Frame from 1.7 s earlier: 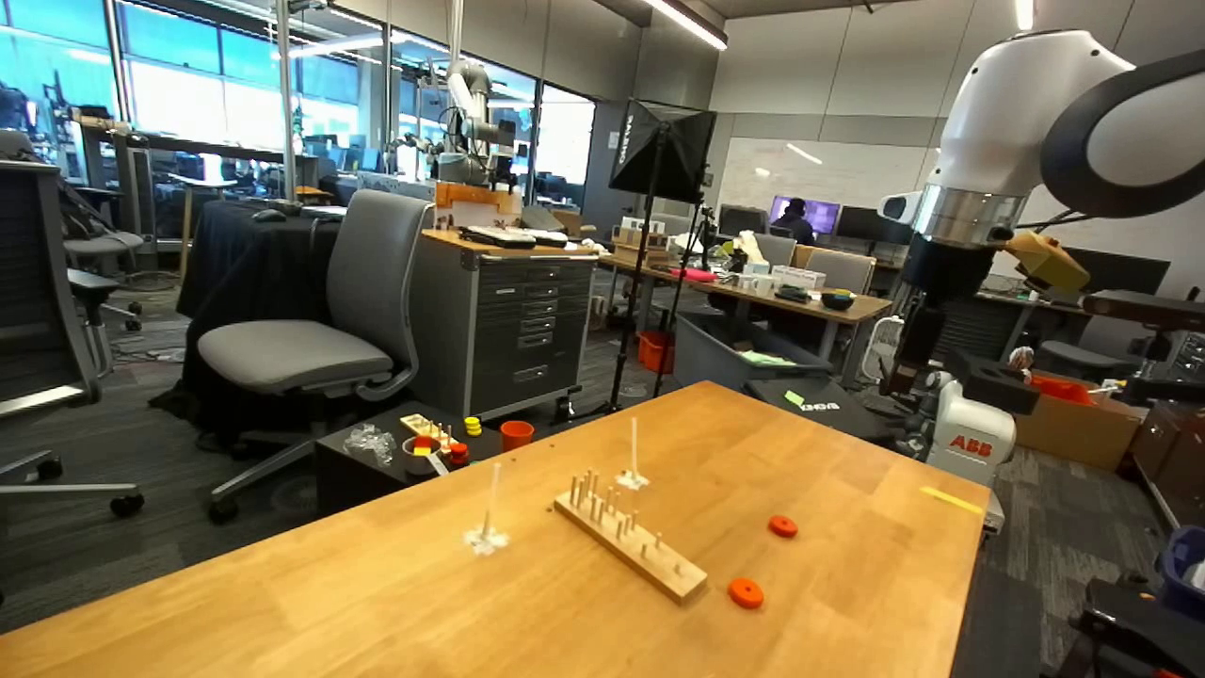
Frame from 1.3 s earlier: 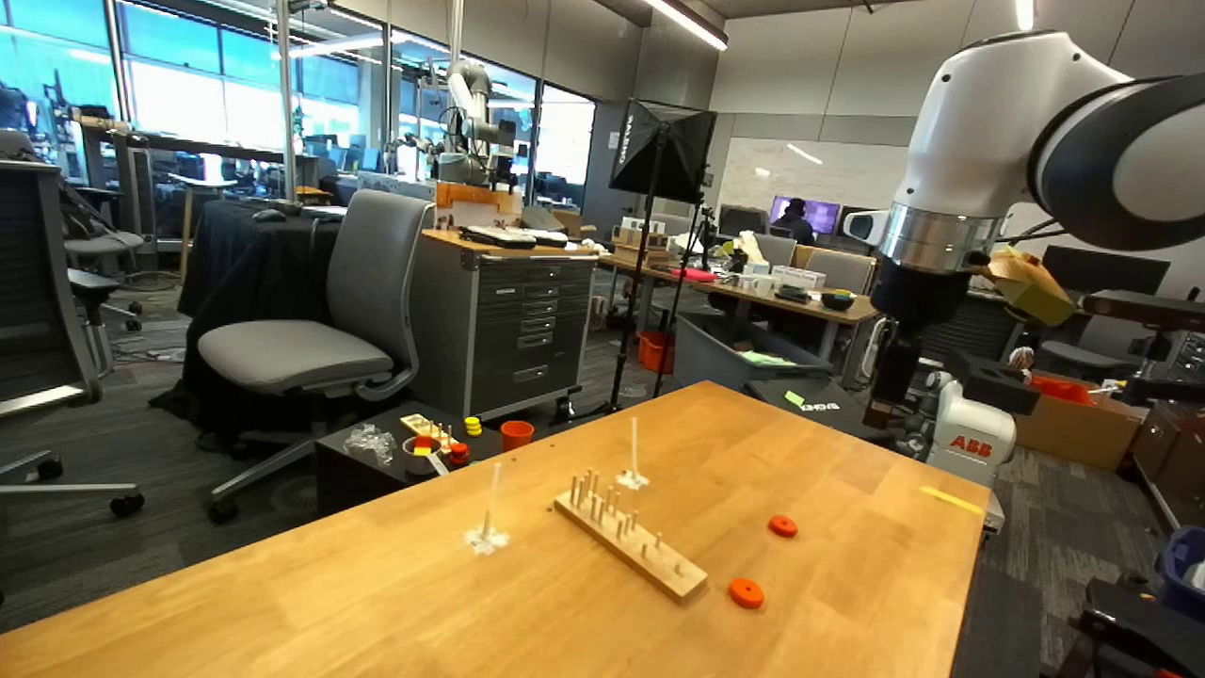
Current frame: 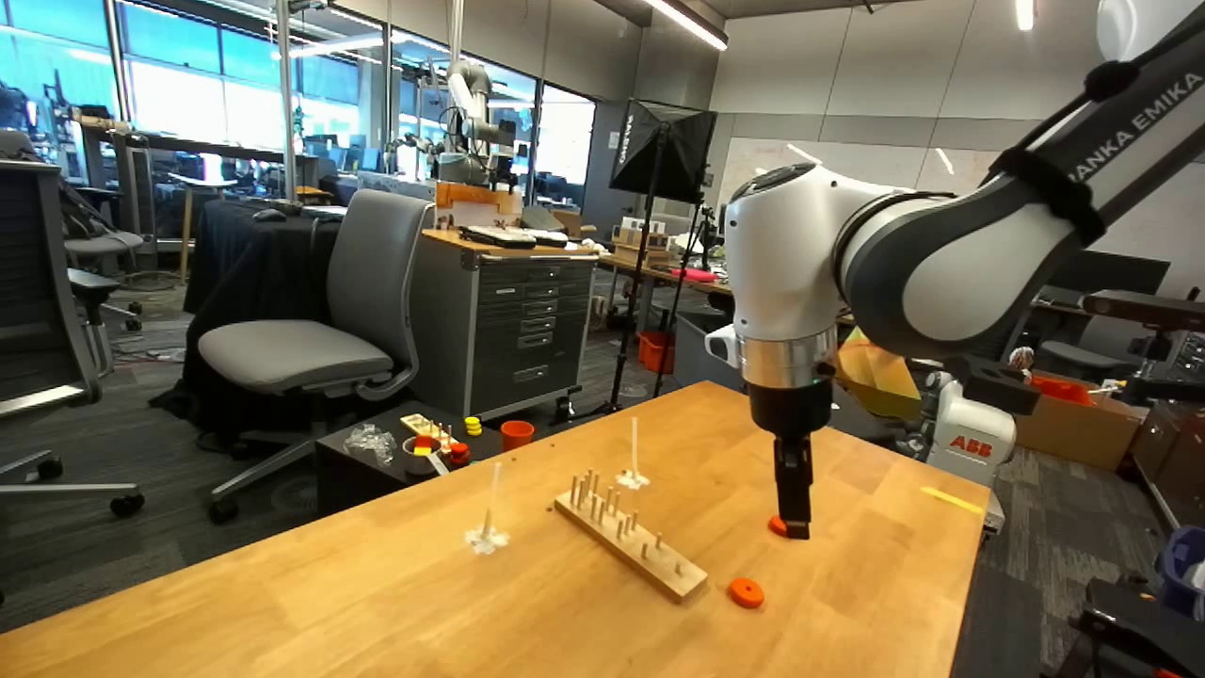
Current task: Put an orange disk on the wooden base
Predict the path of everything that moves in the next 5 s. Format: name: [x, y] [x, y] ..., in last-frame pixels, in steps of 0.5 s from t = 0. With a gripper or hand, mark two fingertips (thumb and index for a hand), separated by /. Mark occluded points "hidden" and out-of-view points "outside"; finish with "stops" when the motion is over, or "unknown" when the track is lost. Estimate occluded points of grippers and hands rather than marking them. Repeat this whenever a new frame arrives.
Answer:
orange disk: [746, 593] [746, 593] [746, 593] [746, 593] [746, 593] [746, 593] [746, 593] [746, 593] [749, 591] [757, 584] [752, 563]
gripper: [795, 479]/[796, 534] [796, 489]/[801, 544] [788, 521]/[798, 576] [758, 547]/[757, 599] [734, 558]/[725, 607] [742, 559]/[729, 604] [749, 570]/[736, 616] [746, 577]/[737, 609] [746, 580]/[740, 601] [754, 576]/[749, 596] [749, 549]/[744, 570]

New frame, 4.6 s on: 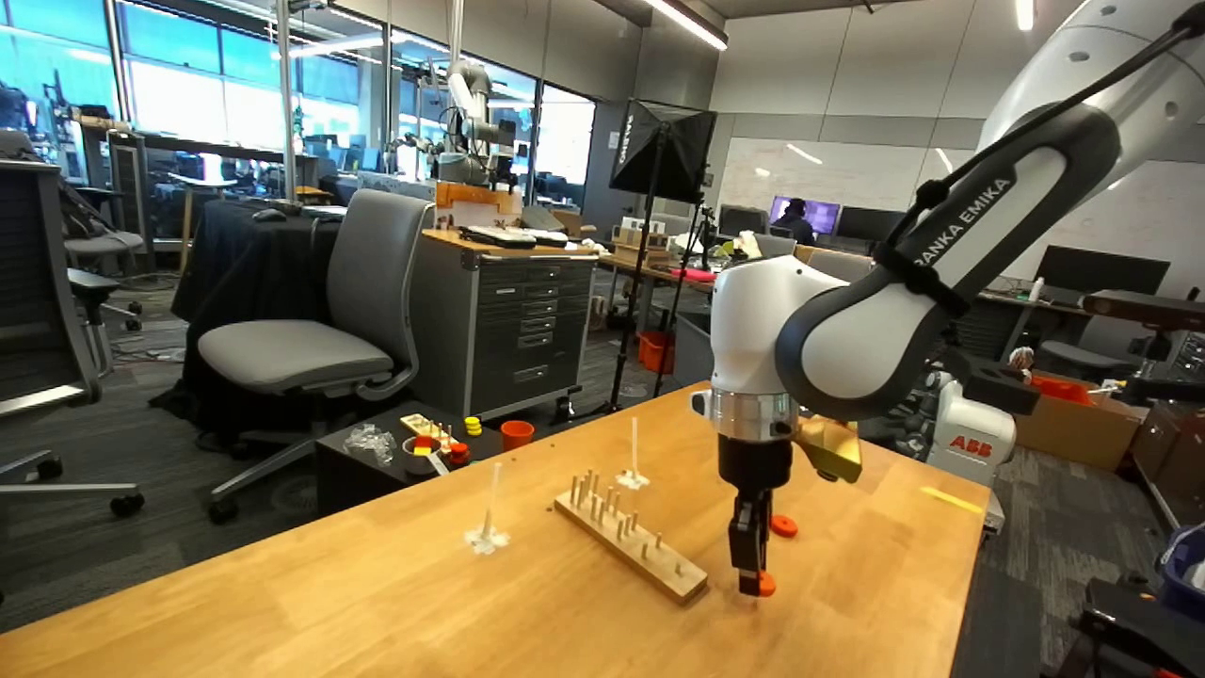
orange disk: [759, 582] [749, 558] [716, 531] [696, 496] [702, 477] [715, 473] [717, 473] [708, 464] [680, 418] [662, 424] [654, 443]
human hand: outside [1196, 443]/[1162, 430] [1150, 450]/[1109, 433] [1156, 433]/[1116, 416] [1174, 423]/[1134, 412] outside outside outside outside outside outside
gripper: [755, 572]/[749, 592] [744, 544]/[739, 565] [711, 517]/[703, 537] [686, 477]/[674, 493] [698, 469]/[686, 485] [714, 460]/[703, 475] [714, 463]/[703, 478] [707, 456]/[695, 470] [681, 413]/[666, 423] [663, 418]/[646, 427] [655, 439]/[636, 449]

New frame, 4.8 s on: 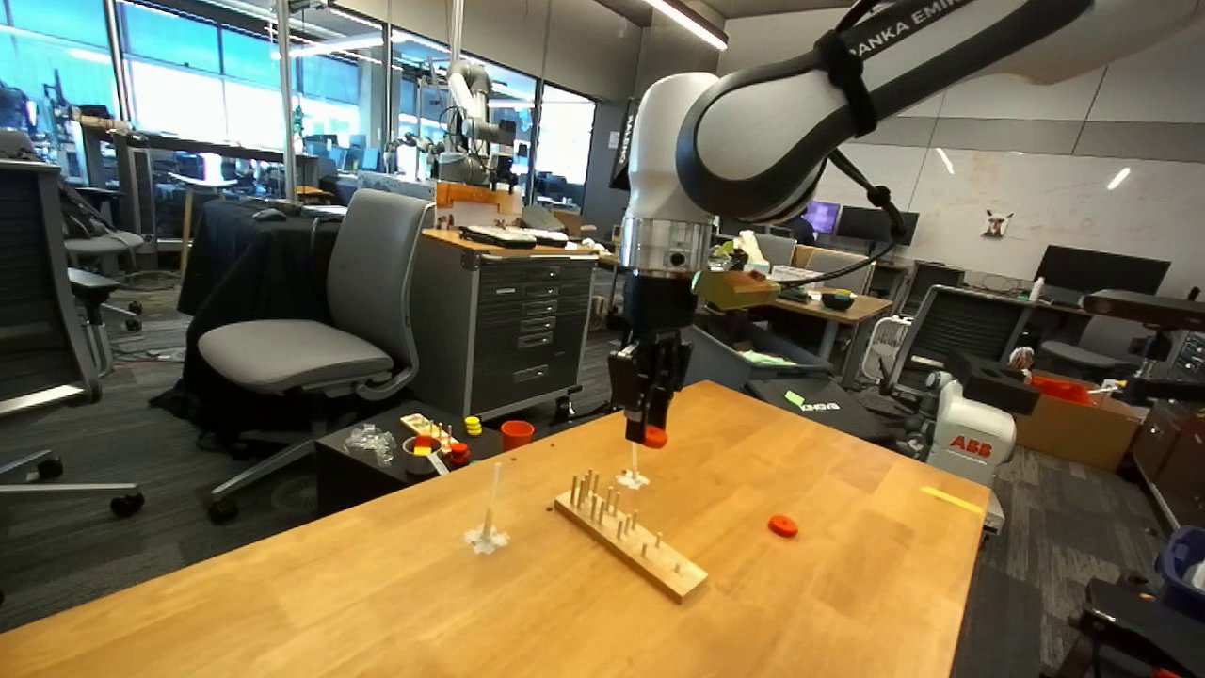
orange disk: [651, 435] [659, 454] [663, 465] [661, 481] [654, 497] [646, 505] [640, 513] stops
gripper: [655, 430]/[637, 440] [661, 449]/[642, 460] [666, 460]/[648, 471] [665, 476]/[647, 487] [659, 491]/[641, 503] [649, 498]/[630, 510] [644, 508]/[626, 521] stops

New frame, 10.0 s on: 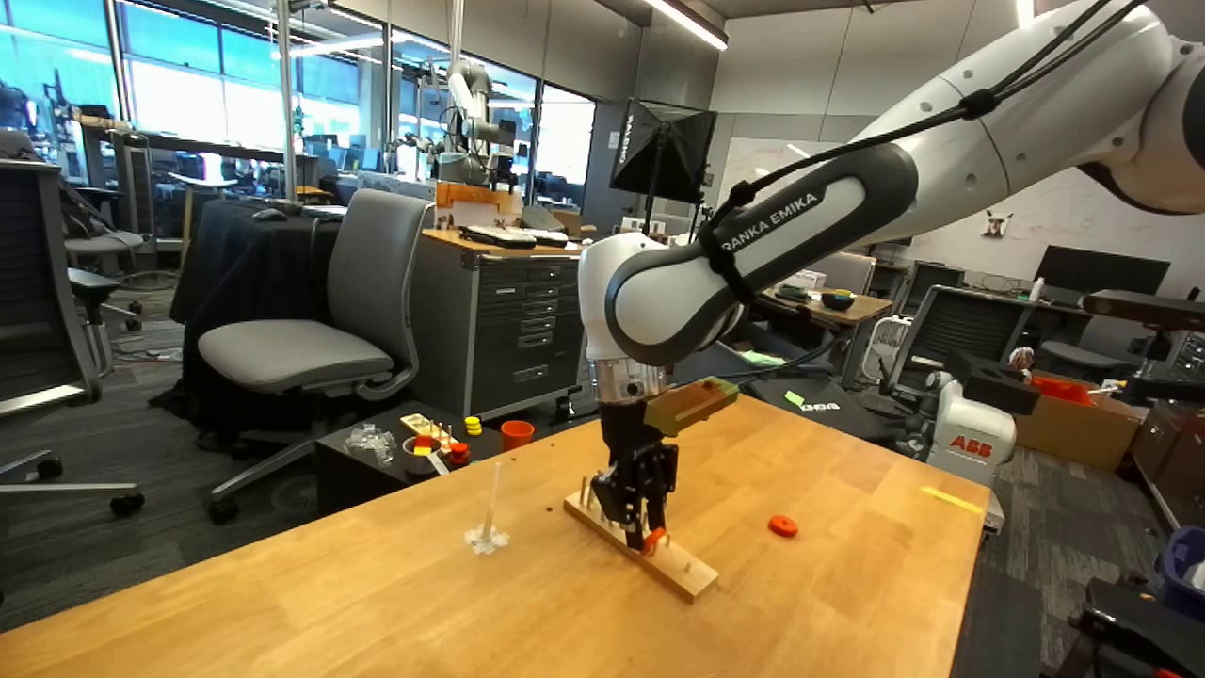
orange disk: [651, 541] [652, 539] [653, 537] [659, 524] [666, 525] [668, 529] [670, 533] [671, 540] [670, 539] [664, 523] [658, 514]
gripper: [657, 532]/[638, 547] [658, 532]/[639, 547] [659, 532]/[640, 547] [664, 517]/[646, 531] [671, 517]/[653, 531] [673, 521]/[656, 535] [674, 526]/[657, 540] [677, 534]/[660, 550] [676, 534]/[659, 549] [669, 518]/[651, 533] [662, 507]/[644, 520]

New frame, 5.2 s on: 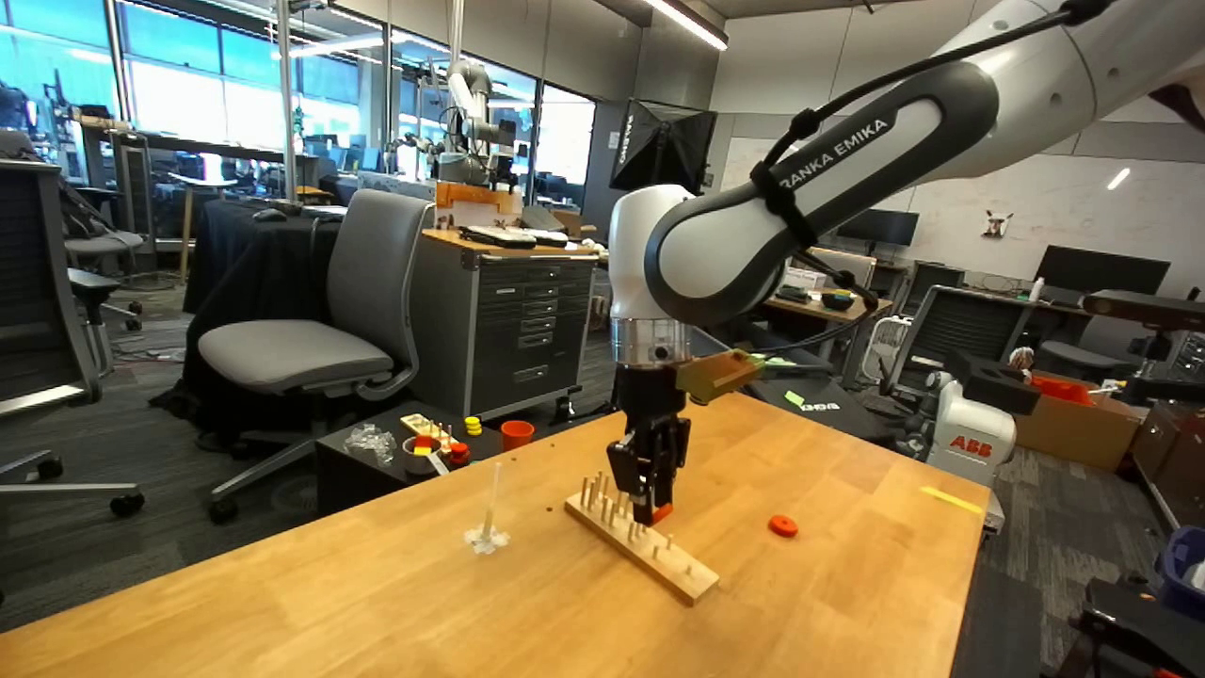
orange disk: [657, 512] [655, 512] [654, 522] [653, 531] [657, 534] [660, 535] [661, 534] [657, 538] [650, 542] stops
gripper: [662, 507]/[644, 521] [661, 506]/[644, 520] [658, 515]/[640, 529] [659, 524]/[641, 538] [661, 529]/[644, 543] [665, 530]/[647, 544] [667, 527]/[649, 541] [663, 532]/[646, 546] [654, 536]/[636, 550] stops

